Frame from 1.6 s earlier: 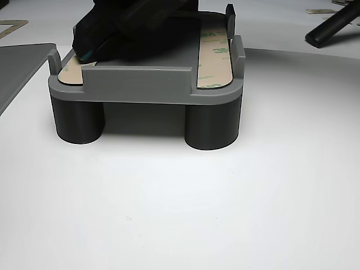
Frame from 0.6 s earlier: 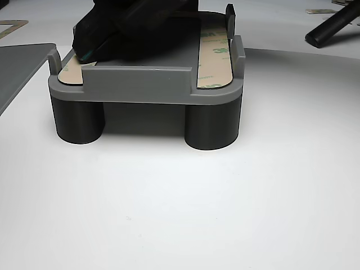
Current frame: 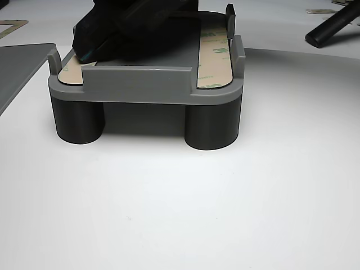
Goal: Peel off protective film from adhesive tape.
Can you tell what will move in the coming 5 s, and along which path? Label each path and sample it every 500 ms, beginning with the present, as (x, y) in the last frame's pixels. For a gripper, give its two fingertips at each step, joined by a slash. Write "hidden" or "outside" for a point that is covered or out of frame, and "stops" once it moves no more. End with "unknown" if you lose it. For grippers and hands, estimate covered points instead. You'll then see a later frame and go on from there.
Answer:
left gripper: outside outside outside outside outside outside (37, 104)/(41, 101) (45, 98)/(49, 95) (54, 92)/(57, 89) (58, 91)/(62, 88) (57, 96)/(61, 93)

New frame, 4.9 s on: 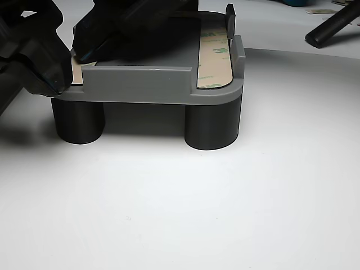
left gripper: (57, 95)/(61, 92) (56, 98)/(60, 95) (55, 101)/(59, 98) (56, 103)/(60, 100) (57, 100)/(61, 97) stops

